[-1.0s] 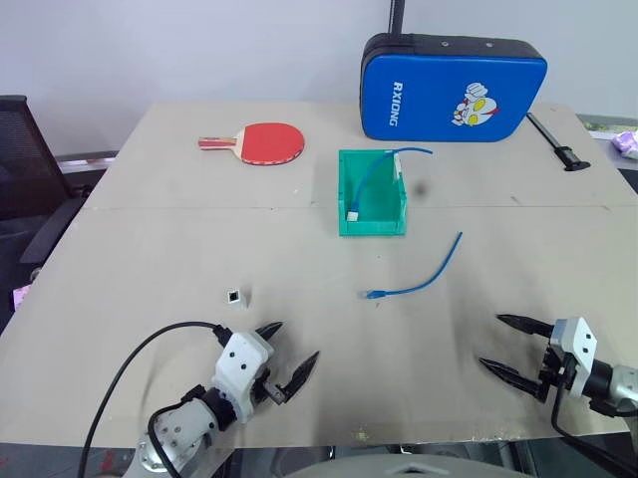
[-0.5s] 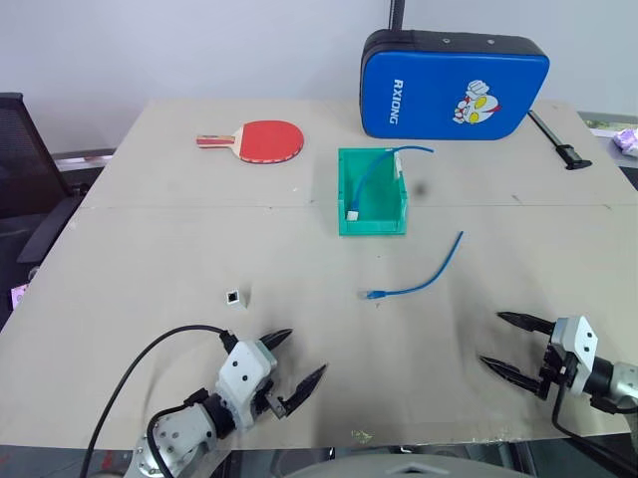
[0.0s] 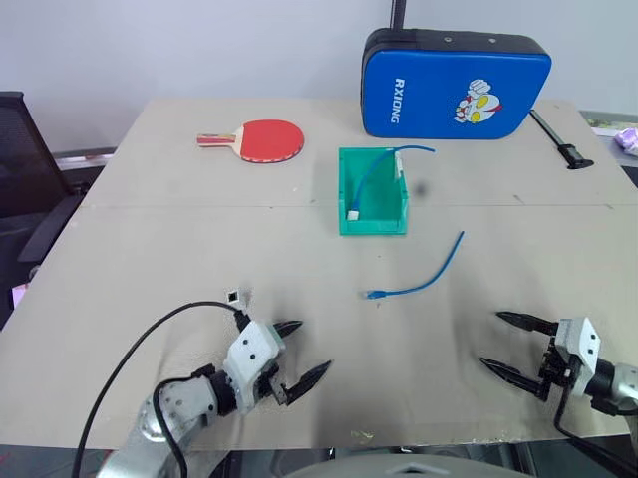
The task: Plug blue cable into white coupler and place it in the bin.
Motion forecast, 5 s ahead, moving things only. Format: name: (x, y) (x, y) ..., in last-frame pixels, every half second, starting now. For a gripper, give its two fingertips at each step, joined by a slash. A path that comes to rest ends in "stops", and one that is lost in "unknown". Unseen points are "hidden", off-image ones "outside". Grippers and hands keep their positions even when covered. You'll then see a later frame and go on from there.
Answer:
blue network cable: (423, 280) (423, 280) (423, 280) (423, 269) (429, 248) (443, 242) (453, 242) (462, 229) (481, 205) (491, 192) (484, 196)
white coupler: (236, 298) hidden hidden hidden hidden hidden hidden hidden hidden (235, 296) (252, 279)
left gripper: (303, 322)/(333, 360) (341, 283)/(359, 325) (356, 283)/(366, 312) (371, 285)/(373, 291) (390, 270)/(393, 275) (406, 269)/(407, 273) (413, 268)/(414, 271) (351, 285)/(371, 288) (249, 318)/(295, 316) (201, 321)/(255, 316) (232, 293)/(267, 291)
right gripper: (494, 313)/(478, 357) (483, 293)/(468, 343) (483, 288)/(465, 335) (480, 287)/(460, 328) (456, 285)/(438, 309) (412, 248)/(403, 261) (414, 245)/(410, 251) (418, 234)/(415, 238) (431, 211)/(428, 217) (438, 199)/(434, 205) (427, 205)/(423, 212)

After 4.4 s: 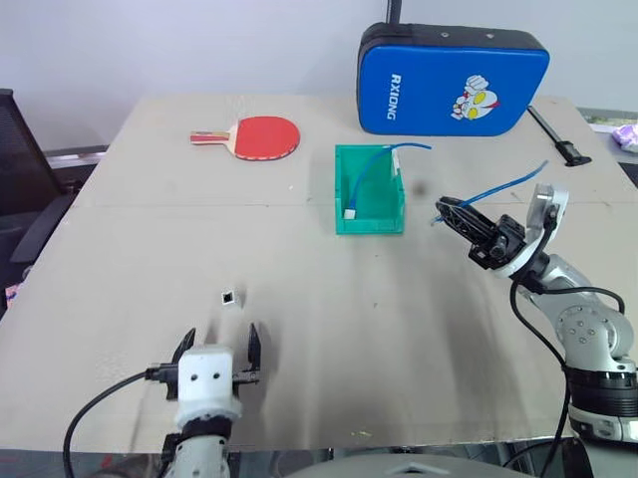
blue network cable: (492, 191) (485, 195) (478, 199) (468, 201) (445, 209) (438, 202) (442, 195) (445, 190) (438, 191) (433, 200) (421, 183)
white coupler: (231, 299) (249, 283) (266, 266) (303, 249) hidden hidden hidden (395, 255) hidden hidden hidden
left gripper: (194, 327)/(252, 322) (226, 298)/(265, 296) (258, 270)/(277, 270) (321, 251)/(331, 255) (377, 253)/(382, 259) (391, 253)/(394, 259) (392, 253)/(396, 259) (392, 254)/(397, 260) (393, 252)/(399, 258) (393, 256)/(400, 262) (366, 248)/(381, 260)
right gripper: (440, 198)/(436, 204) (429, 204)/(425, 211) (419, 210)/(415, 217) (405, 218)/(401, 226) (389, 237)/(384, 245) (382, 235)/(377, 242) (385, 231)/(380, 237) (391, 233)/(386, 239) (389, 237)/(384, 243) (389, 243)/(384, 249) (382, 221)/(377, 227)

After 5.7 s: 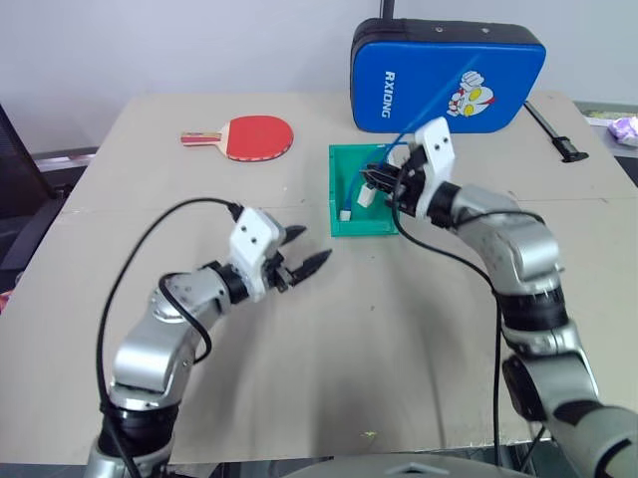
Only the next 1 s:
blue network cable: (402, 135) (395, 143) (390, 158)
left gripper: (306, 228)/(332, 250) (290, 213)/(323, 234) (281, 217)/(321, 238)
right gripper: (366, 165)/(361, 171) (404, 186)/(390, 203) (447, 211)/(423, 238)

